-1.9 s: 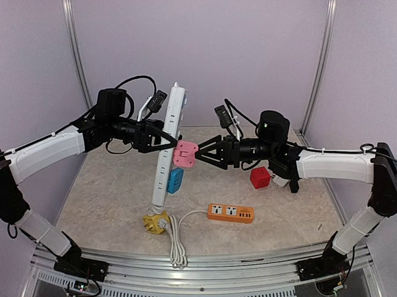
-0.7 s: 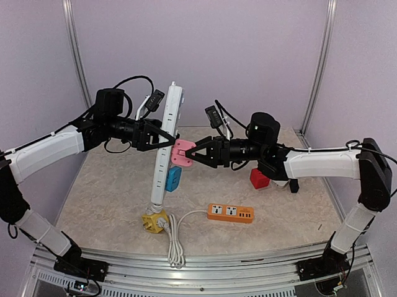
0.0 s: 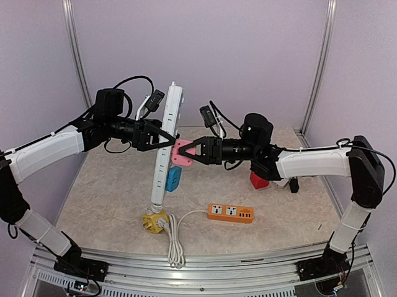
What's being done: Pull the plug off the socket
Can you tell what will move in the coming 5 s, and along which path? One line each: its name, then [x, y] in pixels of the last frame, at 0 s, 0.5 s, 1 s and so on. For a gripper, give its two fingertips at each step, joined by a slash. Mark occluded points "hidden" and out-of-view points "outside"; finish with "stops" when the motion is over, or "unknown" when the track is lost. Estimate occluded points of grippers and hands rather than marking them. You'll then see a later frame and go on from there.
robot's right gripper: [179, 151]/[179, 150] [176, 153]/[177, 152] [175, 154]/[175, 153] [174, 152]/[174, 151] [172, 151]/[172, 151] [170, 152]/[171, 152] [170, 155]/[171, 154] stops

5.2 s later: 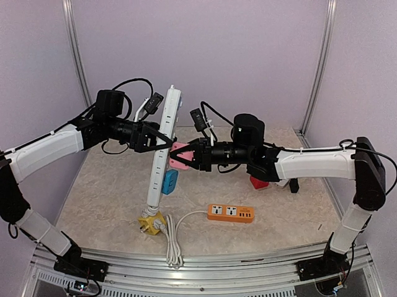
white power strip: [164, 147] [164, 147] [164, 147] [164, 147] [164, 146] [164, 146] [164, 146] [164, 147] [163, 146] [161, 142] [150, 139]
pink plug adapter: [181, 156] [181, 156] [181, 157] [182, 155] [182, 155] [182, 155] [182, 156] [183, 156] [185, 157] [187, 156] [227, 152]
blue plug adapter: [170, 182] [169, 182] [170, 183] [170, 181] [169, 180] [169, 180] [169, 181] [169, 181] [169, 181] [166, 176] [156, 170]
yellow cube socket: [152, 223] [152, 223] [152, 223] [152, 223] [152, 223] [151, 222] [152, 222] [152, 222] [152, 222] [149, 218] [145, 213]
robot's left gripper: [176, 139]/[171, 143] [175, 139]/[170, 143] [176, 140]/[169, 144] [175, 138]/[170, 142] [175, 138]/[170, 142] [175, 138]/[171, 141] [175, 138]/[170, 142] [175, 138]/[170, 142] [174, 138]/[169, 142] [171, 134]/[168, 137] [157, 130]/[157, 133]
robot's right gripper: [171, 156]/[171, 154] [170, 156]/[170, 154] [170, 156]/[170, 155] [171, 155]/[172, 153] [171, 155]/[172, 153] [171, 154]/[172, 153] [171, 155]/[172, 154] [172, 156]/[172, 154] [174, 156]/[174, 155] [176, 154]/[177, 153] [221, 149]/[223, 149]

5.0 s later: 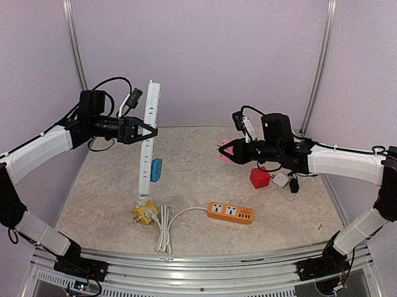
white power strip: [150, 139] [150, 141] [150, 141] [150, 140] [151, 140] [161, 138] [169, 138] [170, 139] [172, 141] [171, 141] [175, 142]
pink plug adapter: [227, 152] [260, 159] [275, 160] [272, 165] [272, 166] [272, 166] hidden hidden hidden hidden hidden
blue plug adapter: [156, 170] [156, 173] [156, 173] [157, 172] [158, 173] [169, 171] [175, 172] [175, 174] [177, 176] stops
yellow cube socket: [145, 213] [145, 214] [145, 214] [145, 213] [145, 213] [152, 213] [158, 214] stops
robot's left gripper: [157, 130]/[157, 133] [156, 133]/[157, 134] [156, 133]/[157, 134] [157, 132]/[157, 134] [158, 133]/[158, 134] [172, 127]/[170, 129] [185, 132]/[179, 135] [184, 132]/[178, 136] [185, 132]/[179, 137] stops
robot's right gripper: [221, 149]/[223, 149] [266, 160]/[269, 160] [272, 157]/[275, 158] [268, 158]/[274, 160] [270, 150]/[284, 152] [248, 129]/[264, 127] [192, 147]/[200, 136] [173, 164]/[177, 152] [165, 162]/[172, 150] [162, 161]/[168, 151] [165, 161]/[175, 149]

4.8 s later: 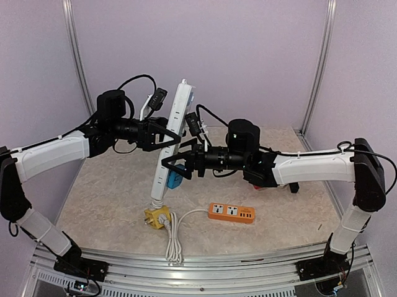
white power strip: [172, 142] [182, 142] [190, 141] [194, 140] [193, 138] [191, 137] [184, 138] [177, 139] [171, 139] [166, 140] [164, 141]
blue plug adapter: [176, 176] [187, 174] [196, 172] [199, 170] [201, 168] [202, 166] [196, 166] [189, 166] [183, 166] [177, 166] [174, 166]
yellow cube socket: [157, 217] [156, 211] [159, 207] [162, 205] [166, 204] [171, 204] [166, 205] [162, 207] [158, 208] [156, 210] [154, 211]
robot's left gripper: [185, 133]/[180, 138] [181, 129]/[183, 135] [180, 129]/[189, 133] [186, 141]/[194, 142] [188, 139]/[192, 139] [182, 137]/[185, 136] [167, 133]/[170, 131] [166, 138]/[169, 136] [164, 139]/[167, 137] [160, 140]/[164, 138] [157, 141]/[162, 139]
robot's right gripper: [164, 161]/[172, 150] [170, 158]/[184, 149] [179, 157]/[197, 149] [181, 155]/[200, 149] [181, 153]/[201, 148] [181, 156]/[202, 147] [189, 150]/[207, 143] [183, 160]/[192, 158] [179, 161]/[187, 159] [171, 160]/[182, 156] [174, 159]/[190, 154]

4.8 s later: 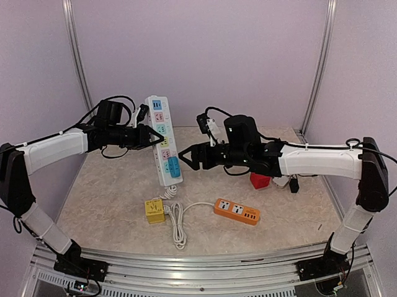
robot's right gripper: [179, 156]/[194, 152] [166, 162]/[181, 157] [166, 167]/[176, 164] [168, 168]/[175, 165] [168, 169]/[174, 168] [171, 169]/[174, 169] [173, 169]/[176, 168] [173, 166]/[176, 165] stops

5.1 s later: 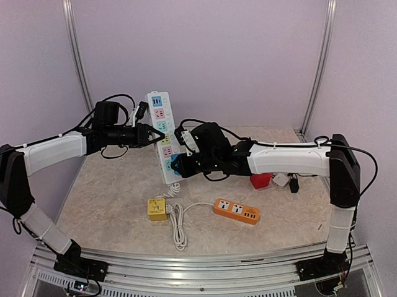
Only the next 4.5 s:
white power strip: [164, 138] [163, 138] [162, 139] [163, 140] [163, 141] [162, 141] [159, 141] [156, 141] stops
blue plug adapter: [177, 165] [176, 165] [176, 165] [176, 166] [176, 167] [182, 166] [199, 162] [216, 158] [230, 165] [234, 176]
yellow cube socket: [157, 209] [157, 209] [156, 210] [155, 210] [155, 211] [155, 212] [153, 213] [151, 215] stops
robot's left gripper: [160, 138]/[163, 136] [158, 138]/[162, 136] [158, 139]/[162, 138] [158, 139]/[162, 138] [157, 140]/[161, 139] [157, 141]/[161, 140] [153, 143]/[157, 142] [150, 141]/[154, 140] stops
robot's right gripper: [174, 165]/[177, 164] [174, 164]/[177, 163] [172, 166]/[176, 165] [171, 167]/[174, 166] [170, 169]/[173, 168] [170, 170]/[172, 169] [167, 162]/[169, 161] [195, 154]/[198, 153] [231, 166]/[233, 166] [229, 176]/[232, 177]

